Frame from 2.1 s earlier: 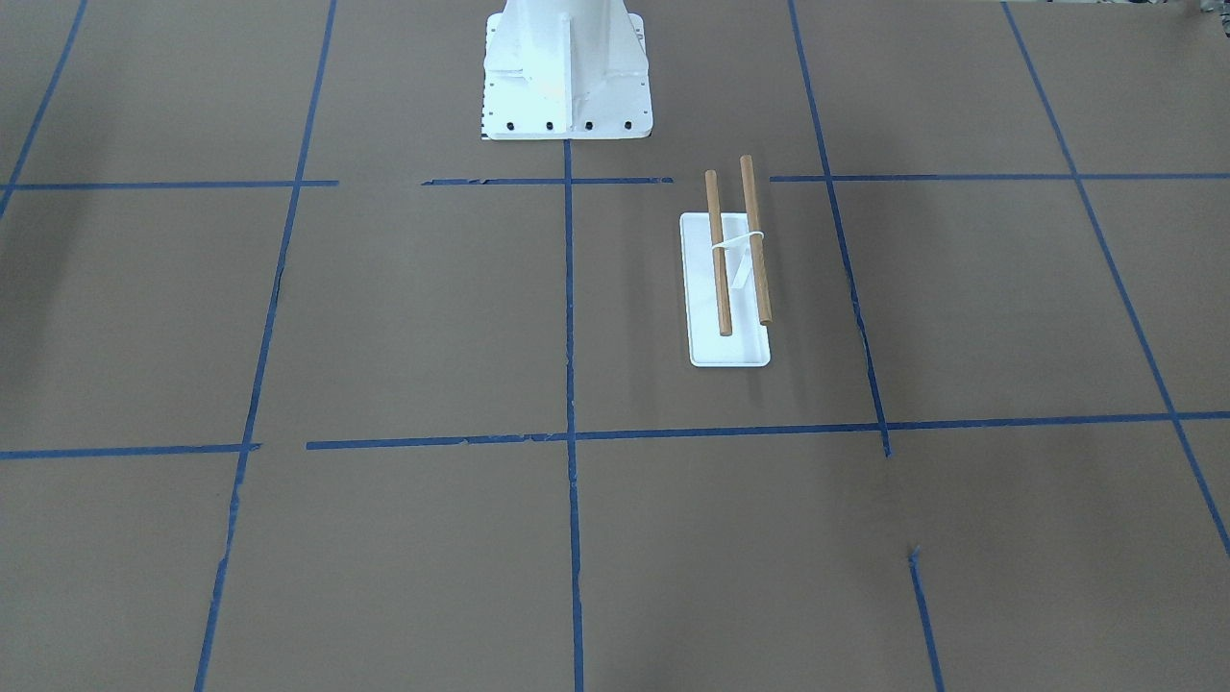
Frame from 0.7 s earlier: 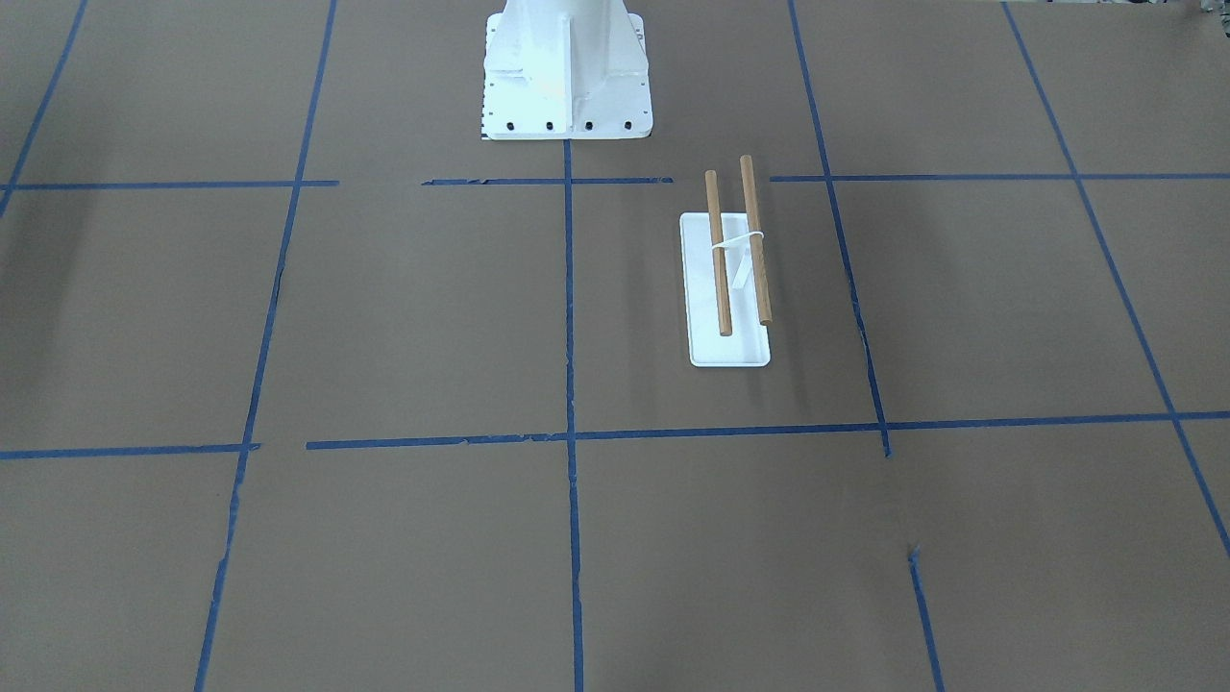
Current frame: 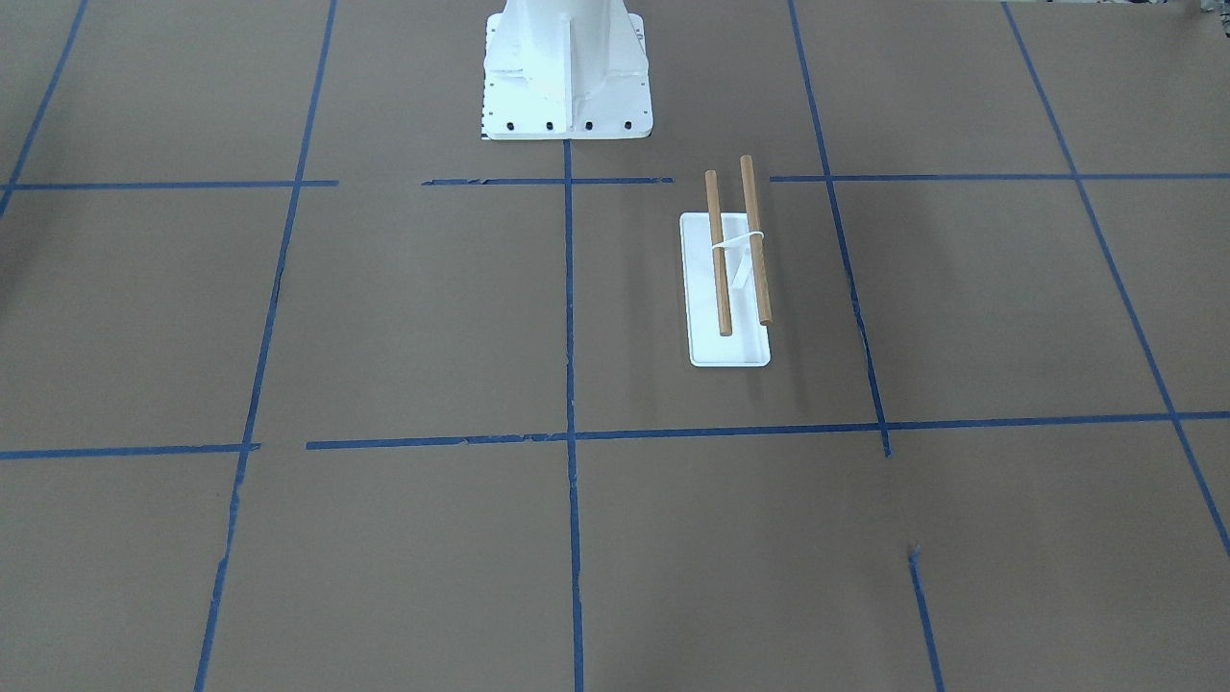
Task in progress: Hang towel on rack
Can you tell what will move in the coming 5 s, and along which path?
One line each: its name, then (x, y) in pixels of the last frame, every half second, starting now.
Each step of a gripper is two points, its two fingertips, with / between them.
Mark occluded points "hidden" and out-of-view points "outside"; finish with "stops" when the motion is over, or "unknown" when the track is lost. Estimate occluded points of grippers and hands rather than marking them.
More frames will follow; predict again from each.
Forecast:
purple towel: hidden hidden hidden hidden hidden (15, 361) (102, 358) (218, 341) (336, 322) (446, 299) (497, 281)
robot's left gripper: outside outside outside outside outside outside (1226, 326)/(1142, 301) (958, 311)/(893, 302) (735, 275)/(679, 293) (623, 268)/(572, 301) (587, 252)/(542, 288)
robot's right gripper: outside outside outside outside outside outside outside (149, 264)/(149, 264) (291, 239)/(291, 239) (428, 205)/(427, 205) (471, 195)/(470, 195)

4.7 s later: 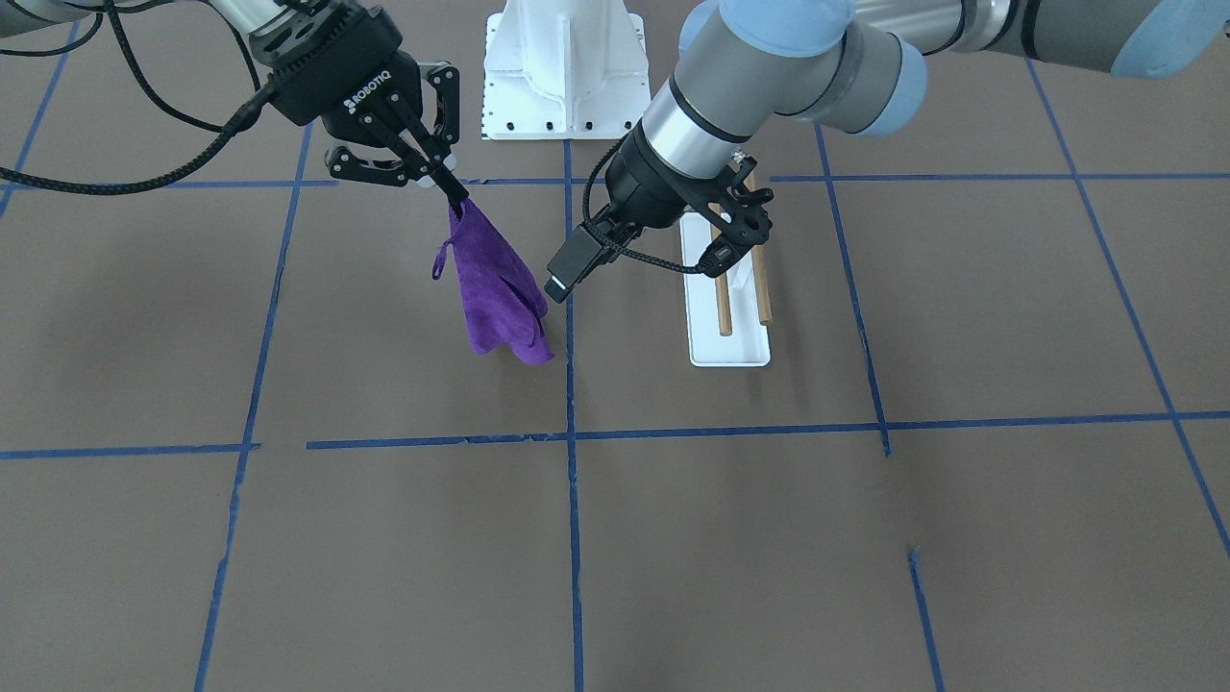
purple towel: (496, 288) (498, 275) (499, 262) (502, 257) (504, 255) (507, 252) (511, 250) (522, 262) (559, 294) (625, 296) (691, 297)
robot's left gripper: (604, 261)/(555, 296) (580, 247)/(535, 284) (571, 242)/(525, 277) (548, 257)/(532, 269) (545, 254)/(529, 264) (545, 252)/(529, 262) (546, 252)/(532, 261) (543, 257)/(542, 258) (576, 250)/(575, 251) (665, 252)/(664, 253) (774, 269)/(773, 269)
robot's right gripper: (458, 200)/(458, 201) (475, 190)/(474, 190) (485, 164)/(485, 164) (487, 154)/(487, 155) (490, 153)/(489, 153) (498, 145)/(498, 146) (500, 145)/(500, 146) (496, 152)/(496, 153) (479, 160)/(441, 192) (412, 197)/(334, 240) (296, 277)/(217, 316)

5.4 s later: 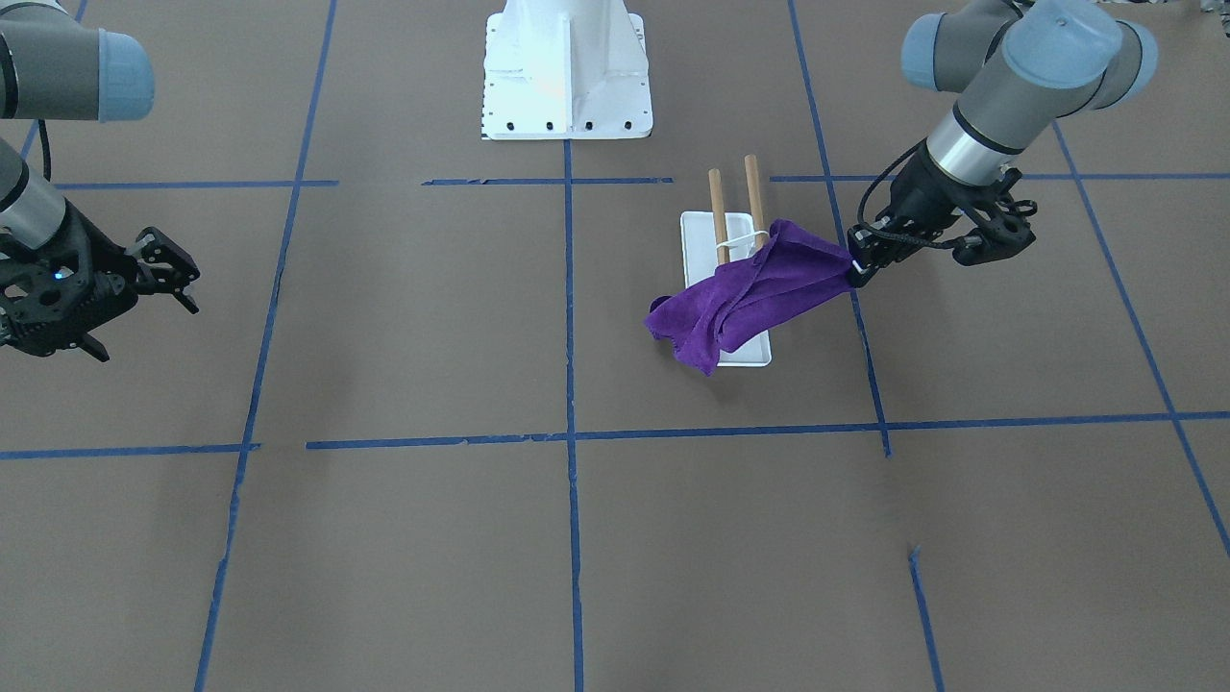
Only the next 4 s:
robot's left gripper: (849, 283)/(848, 283) (871, 287)/(851, 290) (935, 285)/(877, 287) (1122, 299)/(1047, 287) outside/(1221, 256) outside outside outside outside
robot's right gripper: (203, 305)/(123, 348) (175, 307)/(95, 350) (132, 309)/(48, 350) outside outside stops

